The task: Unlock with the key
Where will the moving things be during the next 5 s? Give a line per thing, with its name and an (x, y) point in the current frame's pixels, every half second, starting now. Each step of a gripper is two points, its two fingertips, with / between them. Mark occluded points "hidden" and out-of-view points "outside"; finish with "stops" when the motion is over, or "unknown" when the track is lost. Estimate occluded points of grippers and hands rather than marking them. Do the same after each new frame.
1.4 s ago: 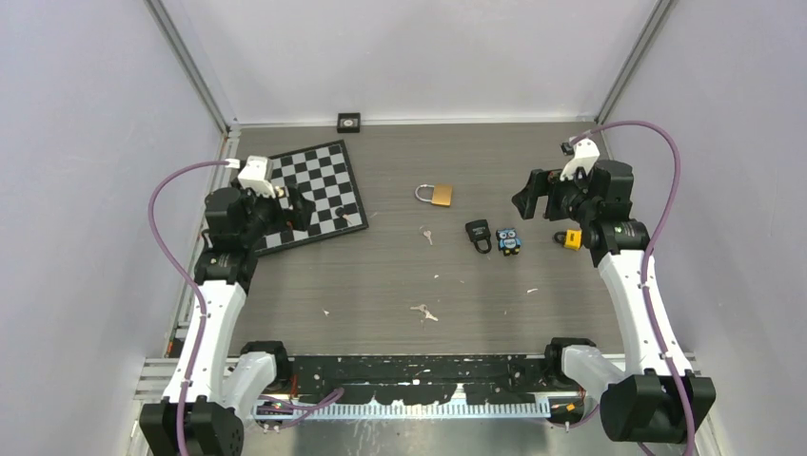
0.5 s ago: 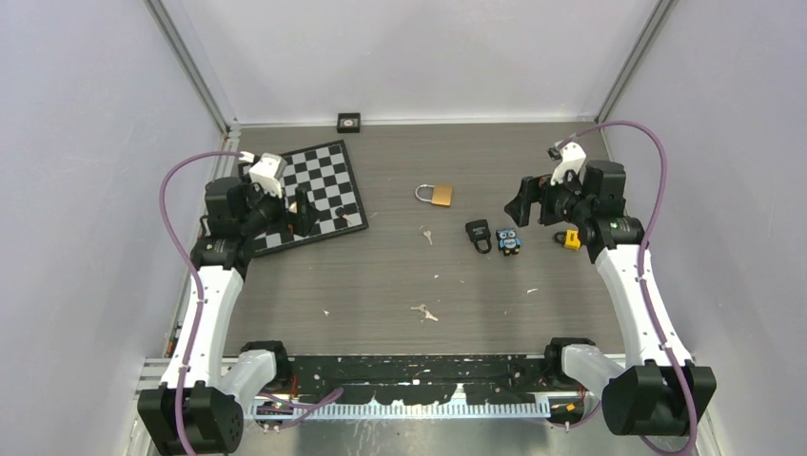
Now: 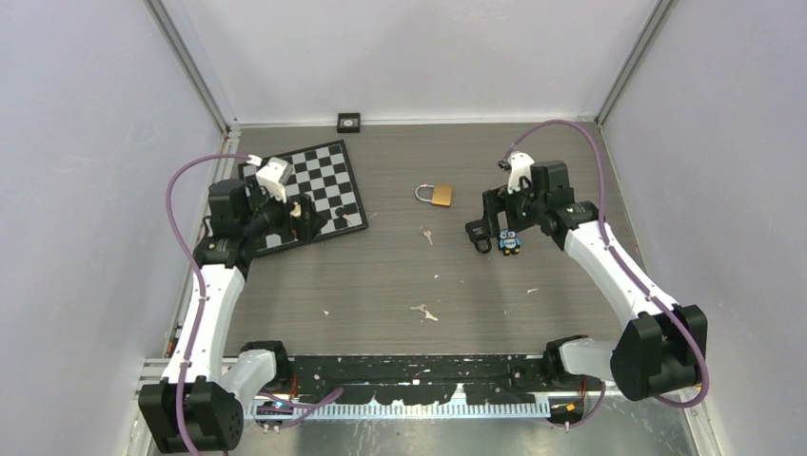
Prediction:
blue owl toy: (508, 241) (508, 241) (508, 241) (508, 241) (530, 231) stops
black padlock: (479, 236) (479, 236) (479, 236) (479, 236) (479, 236) (479, 236) (479, 236) (479, 236) (478, 237) (460, 256) (442, 275)
robot's right gripper: (484, 225)/(514, 213) (495, 236)/(523, 226) (498, 243)/(525, 233) (496, 248)/(521, 238) (519, 243)/(545, 239) (514, 228)/(543, 224) (474, 237)/(502, 227) (465, 244)/(491, 234) (466, 240)/(484, 232) (435, 280)/(447, 265) (433, 290)/(446, 261)

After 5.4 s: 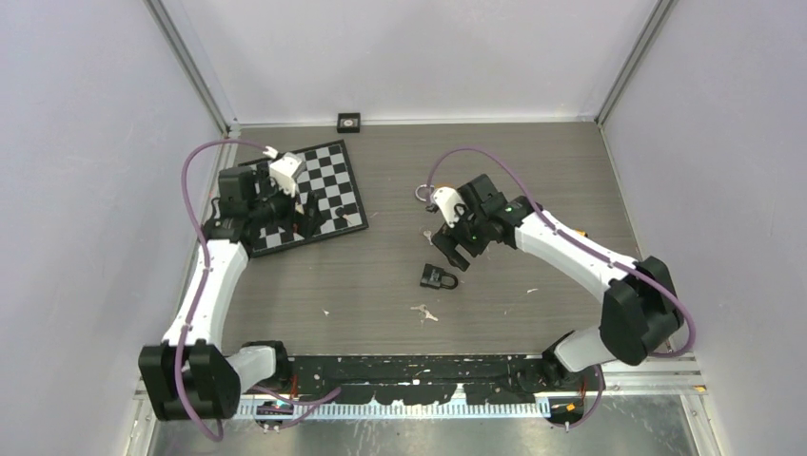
black-headed key: (343, 214) (343, 214) (343, 214) (343, 214) (343, 214) (343, 214) (343, 214) (343, 214) (343, 214) (345, 219) (355, 240)
robot's left gripper: (296, 201)/(326, 218) (330, 210)/(355, 221) (332, 213)/(354, 216) (333, 214)/(350, 215) (336, 213)/(345, 215) (347, 215)/(353, 218) (335, 199)/(355, 204) (338, 207)/(354, 210) (340, 212)/(352, 214) (343, 214)/(352, 216) (352, 227)/(360, 230)
robot's right gripper: (452, 264)/(470, 237) (459, 270)/(478, 243) (458, 273)/(476, 247) (457, 275)/(475, 249) (458, 278)/(475, 253) (458, 280)/(476, 255) stops

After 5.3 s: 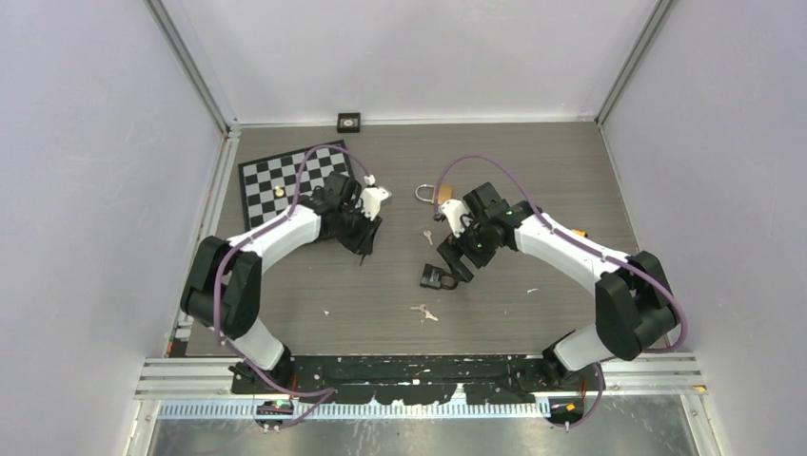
black-headed key: (363, 256) (382, 249) (402, 242) (417, 237) (419, 238) (419, 238) (417, 237) (424, 233) (428, 229) (434, 225) (436, 224)
robot's left gripper: (363, 244)/(370, 250) (385, 238)/(389, 246) (406, 241)/(408, 251) (405, 240)/(407, 250) (404, 238)/(407, 248) (404, 238)/(407, 248) (403, 235)/(407, 248) (406, 223)/(415, 249) (423, 222)/(429, 240) (423, 225)/(429, 245) (426, 228)/(431, 250)
robot's right gripper: (457, 278)/(475, 255) (431, 237)/(450, 225) (410, 235)/(422, 234) (405, 239)/(413, 238) (403, 245)/(410, 244) (402, 245)/(406, 245) (406, 242)/(406, 242) (429, 228)/(429, 228) (434, 226)/(434, 225) (440, 223)/(441, 222) (445, 220)/(445, 220)

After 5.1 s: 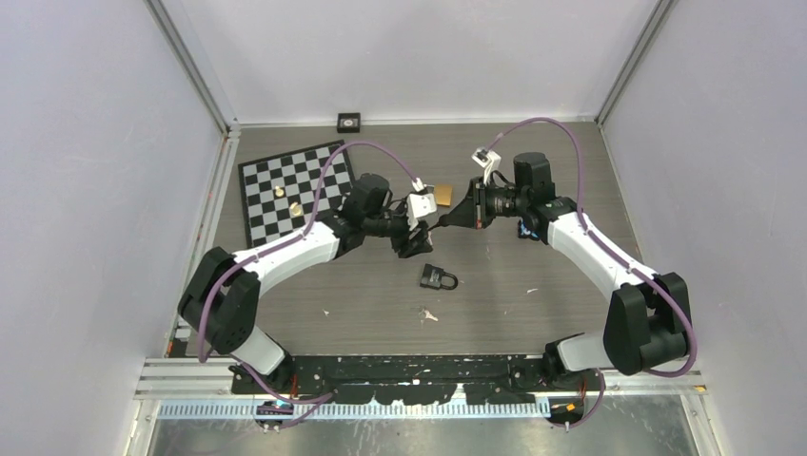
black-headed key: (436, 224) (440, 224) (443, 227) (447, 233) (445, 241) (445, 252) (442, 256) (439, 256) (438, 255) (445, 246) (475, 223)
robot's left gripper: (427, 227)/(432, 248) (438, 227)/(440, 231) (439, 234)/(439, 235) (440, 238)/(440, 239) (440, 245)/(440, 246) (439, 261)/(439, 262) (438, 264)/(438, 265) (438, 265)/(438, 266) (437, 263)/(437, 264) (437, 255)/(437, 267) (425, 237)/(428, 271)
robot's right gripper: (445, 220)/(445, 220) (444, 221)/(444, 221) (443, 225)/(445, 224) (442, 226)/(446, 224) (445, 238)/(451, 232) (453, 249)/(457, 237) (444, 263)/(446, 253) (441, 257)/(442, 250) (440, 255)/(441, 253) (441, 253)/(441, 251) (477, 224)/(478, 223)

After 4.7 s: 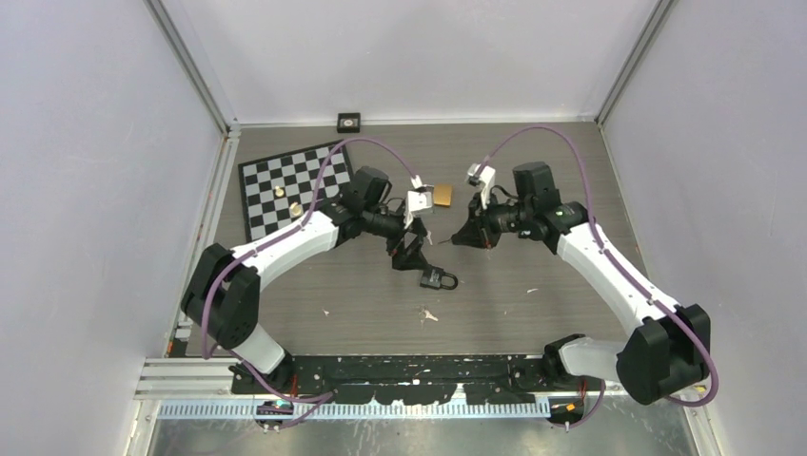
black padlock: (439, 278) (439, 278) (436, 275) (420, 266) (420, 267) (417, 269) (413, 271) (407, 276) (406, 275) (405, 280) (395, 300)
black-headed key: (450, 241) (493, 209) (504, 209) (502, 209) (500, 209) (499, 209) (498, 210) (497, 211) (497, 212) (496, 213) (489, 216)
robot's left gripper: (428, 236)/(430, 267) (437, 250)/(438, 285) (449, 243)/(453, 278) (385, 216)/(402, 246) (411, 234)/(405, 270) (434, 258)/(409, 283) (428, 270)/(413, 284) (421, 269)/(401, 293) (415, 266)/(401, 280) (416, 275)/(404, 288) (405, 301)/(396, 315)
robot's right gripper: (454, 240)/(455, 239) (497, 211)/(499, 210) (509, 210)/(510, 209) (507, 210)/(509, 209) (505, 209)/(507, 209) (505, 209)/(507, 209) (503, 210)/(505, 210) (503, 212)/(504, 211) (502, 213)/(504, 212) (502, 213)/(503, 212) (495, 216)/(497, 216)

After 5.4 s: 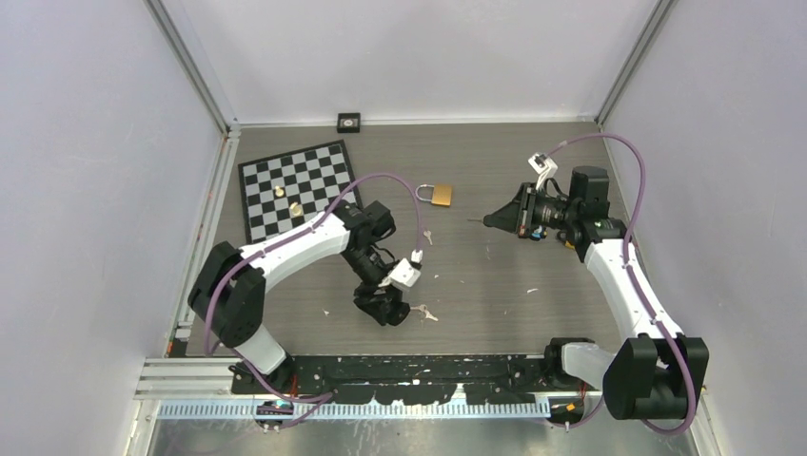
black padlock: (388, 309) (386, 311) (388, 315) (396, 307) (406, 295) stops
black-headed key: (479, 220) (471, 229) (467, 253) (454, 275) (439, 292) (434, 297) hidden hidden hidden hidden hidden
robot's left gripper: (399, 307)/(387, 323) (398, 305)/(385, 323) (398, 308)/(385, 326) (411, 293)/(400, 312) (418, 291)/(406, 308) stops
robot's right gripper: (486, 220)/(487, 220) (475, 229)/(476, 229) (474, 248)/(474, 247) (459, 281)/(459, 277) (444, 289)/(443, 286) (441, 292)/(440, 288) (439, 294)/(438, 291) stops

